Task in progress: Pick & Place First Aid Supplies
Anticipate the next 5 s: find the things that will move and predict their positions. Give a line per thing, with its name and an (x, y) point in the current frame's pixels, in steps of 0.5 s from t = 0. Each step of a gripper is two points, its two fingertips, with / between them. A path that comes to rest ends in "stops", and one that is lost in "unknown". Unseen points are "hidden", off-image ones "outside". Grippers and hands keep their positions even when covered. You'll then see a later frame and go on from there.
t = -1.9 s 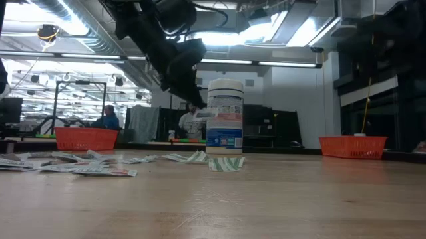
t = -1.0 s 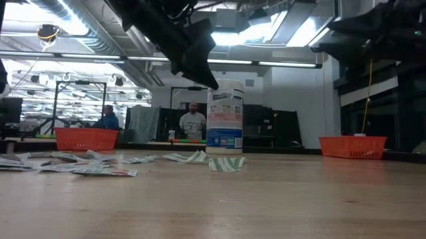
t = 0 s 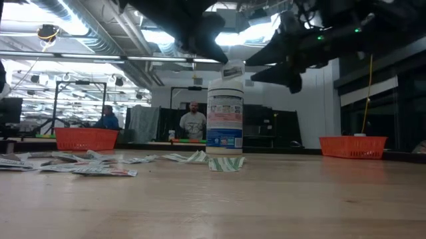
white square wipe packet: (233, 70) (234, 70) (244, 70) (269, 70) (294, 71) (316, 82) (336, 95) (350, 106) (352, 112) (354, 116) hidden
robot's left gripper: (227, 61)/(227, 61) (229, 58)/(229, 58) (226, 62)/(227, 62) (201, 63)/(205, 65) (167, 98)/(169, 99) (164, 102)/(166, 103) (163, 102)/(164, 103) (157, 98)/(154, 98) stops
robot's right gripper: (246, 61)/(251, 75) (238, 67)/(242, 75) (240, 72)/(241, 72) (258, 69)/(258, 69) (296, 70)/(296, 70) (335, 91)/(335, 91) (353, 102)/(353, 102) (357, 105)/(357, 105) (356, 116)/(356, 116) (363, 117)/(364, 117) (352, 118)/(364, 116)

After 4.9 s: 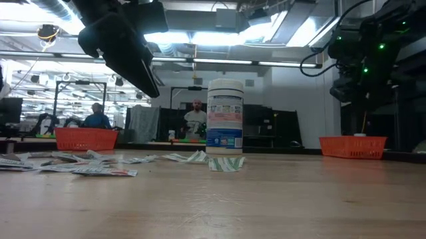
robot's left gripper: (157, 97)/(154, 97) (156, 97)/(153, 97) (155, 97)/(152, 97) (155, 97)/(152, 97) (150, 100)/(147, 98) (138, 90)/(136, 85) (60, 103)/(53, 97) (68, 112)/(70, 112) (60, 133)/(61, 138) (47, 151)/(47, 157) (43, 157)/(43, 159)
robot's right gripper: (357, 118)/(368, 116) (319, 104)/(328, 105) (303, 60)/(301, 68) (324, 41)/(315, 52) (337, 46)/(326, 57) (340, 60)/(332, 68) stops

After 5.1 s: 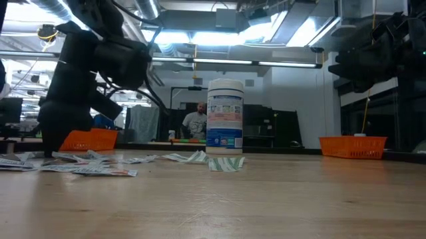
white wrapped bandage: (45, 155) (67, 140) (96, 110) (125, 81) (133, 72) (114, 90) (101, 102) (90, 112) hidden hidden hidden
robot's left gripper: (42, 158)/(42, 158) (71, 141)/(71, 141) (119, 74)/(119, 74) (143, 48)/(143, 48) (139, 68)/(139, 68) (111, 87)/(111, 87) (93, 109)/(93, 110) (91, 108)/(93, 109) (90, 106)/(95, 111) (103, 106)/(107, 109) (145, 94)/(149, 95)

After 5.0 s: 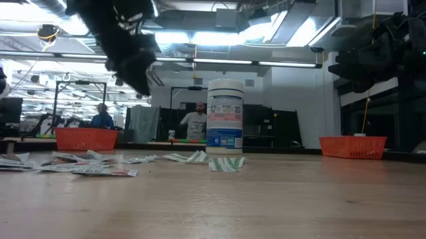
robot's left gripper: (145, 94)/(149, 95) (163, 72)/(164, 70) (156, 98)/(154, 98) (175, 131)/(173, 133) (146, 151)/(142, 154) (151, 156)/(146, 159) (148, 163)/(146, 163) (148, 148)/(148, 148) (161, 133)/(160, 133) (162, 127)/(160, 127) (161, 147)/(165, 148)

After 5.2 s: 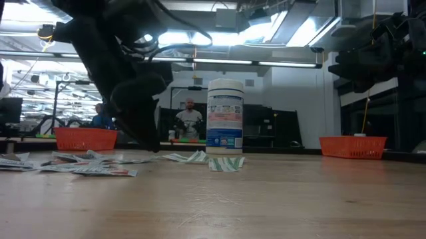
printed wrapped bandage: (134, 160) (139, 159) (141, 159) (141, 158) (141, 158) (142, 144) (144, 116) (142, 91) (141, 89) (139, 92) (128, 94)
robot's left gripper: (152, 151)/(157, 152) (151, 165)/(157, 169) (148, 167)/(154, 171) (148, 167)/(153, 171) (145, 173)/(145, 173) (148, 149)/(148, 149) (159, 118)/(159, 118) (153, 90)/(153, 90) (151, 87)/(151, 87) (146, 94)/(146, 94) (135, 92)/(135, 92)

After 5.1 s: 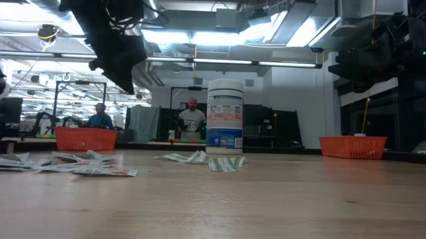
printed wrapped bandage: (126, 94) (108, 100) hidden hidden hidden hidden hidden hidden hidden hidden hidden
robot's left gripper: (132, 93)/(132, 93) (112, 98)/(112, 98) (98, 100)/(98, 100) (94, 105)/(100, 109) (126, 94)/(131, 96) (165, 70)/(169, 71) (176, 74)/(175, 74) (186, 109)/(182, 113) (177, 147)/(170, 153) (169, 156)/(161, 160) (164, 165)/(161, 166)

